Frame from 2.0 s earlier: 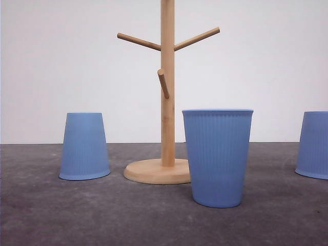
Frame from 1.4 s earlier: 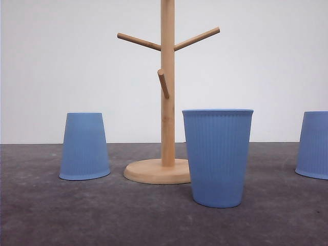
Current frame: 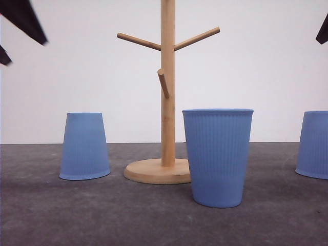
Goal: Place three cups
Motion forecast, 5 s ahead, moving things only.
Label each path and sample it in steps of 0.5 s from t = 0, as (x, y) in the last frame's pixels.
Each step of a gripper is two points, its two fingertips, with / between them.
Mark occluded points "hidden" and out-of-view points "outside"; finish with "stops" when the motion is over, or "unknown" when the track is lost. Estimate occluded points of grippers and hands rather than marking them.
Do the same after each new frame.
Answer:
blue ribbed cup: (84, 147) (84, 147) (84, 147) (79, 135) (61, 65) (82, 33) (114, 47) (125, 54) stops
robot's left gripper: (12, 59)/(36, 45) (68, 97)/(97, 86) (76, 142)/(104, 137) (74, 130)/(91, 126) (38, 55)/(54, 42) (76, 31)/(83, 13) (110, 53)/(118, 33) (117, 61)/(128, 31) (117, 65)/(129, 34) (93, 62)/(110, 32) (46, 66)/(68, 43)
robot's right gripper: (323, 40)/outside (319, 35)/outside (312, 26)/outside (312, 26)/outside (312, 25)/outside (308, 19)/(327, 24) (308, 19)/(327, 24) (308, 19)/(327, 24) (308, 19)/(327, 24) (308, 19)/(327, 24) (322, 29)/outside

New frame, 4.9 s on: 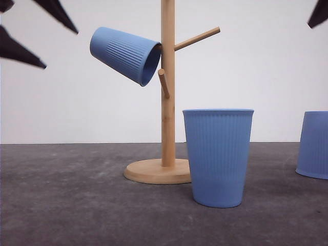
blue ribbed cup: (320, 145) (320, 145) (320, 145) (324, 141) (300, 61) (251, 19) (215, 45) (212, 51) stops
robot's left gripper: (53, 58)/(74, 35) (35, 86)/(58, 63) (37, 84)/(60, 61) (37, 84)/(60, 61) (37, 84)/(60, 61) (42, 76)/(64, 53) stops
robot's right gripper: (312, 22)/outside outside (307, 107)/outside (303, 140)/(323, 144) (297, 50)/(312, 63) outside/(256, 15) (212, 27)/(218, 45) (206, 29)/(215, 55) (210, 32)/(220, 58) (256, 24)/(270, 49) (265, 47)/(289, 70)

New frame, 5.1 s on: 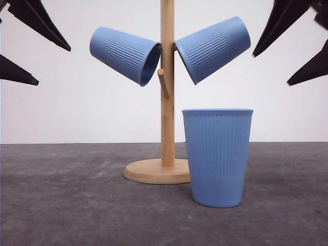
blue ribbed cup: (217, 157) (217, 157) (211, 131) (156, 58) (113, 19) (117, 23) (121, 28) (136, 31) (152, 65) (152, 89) (158, 95)
robot's left gripper: (42, 77)/(63, 54) (42, 77)/(63, 54) (49, 75)/(69, 45) (89, 39)/outside (120, 45)/outside (125, 28)/outside (120, 30)/outside (155, 33)/outside (177, 76)/(183, 49) (172, 107)/(177, 82) (175, 102)/(181, 64)
robot's right gripper: (258, 56)/(283, 78) (225, 107)/(248, 122) (232, 140)/(232, 140) (177, 83)/(177, 83) (138, 31)/(138, 32) (132, 11)/(140, 39) (206, 45)/(213, 65) (237, 68)/(245, 84) (237, 68)/(244, 84) (238, 72)/(246, 87) (239, 72)/(246, 87)

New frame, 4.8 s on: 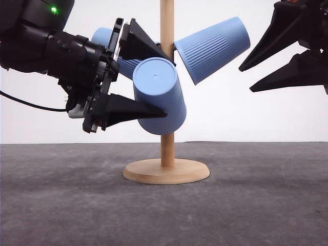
robot's left gripper: (171, 112)/(178, 75) (178, 96)/(183, 57) (178, 98)/(186, 56) (164, 80)/(176, 33) (20, 91)/(48, 63) (20, 50)/(20, 50) (20, 49)/(20, 49) outside outside stops
robot's right gripper: (238, 72)/(246, 87) (239, 73)/(247, 88) (240, 74)/(248, 89) (242, 78)/(251, 93) (271, 94)/(281, 105) (288, 82)/(289, 83) (288, 81)/(288, 81) (288, 81)/(288, 81) (288, 81)/(288, 81) (288, 81)/(288, 81) outside

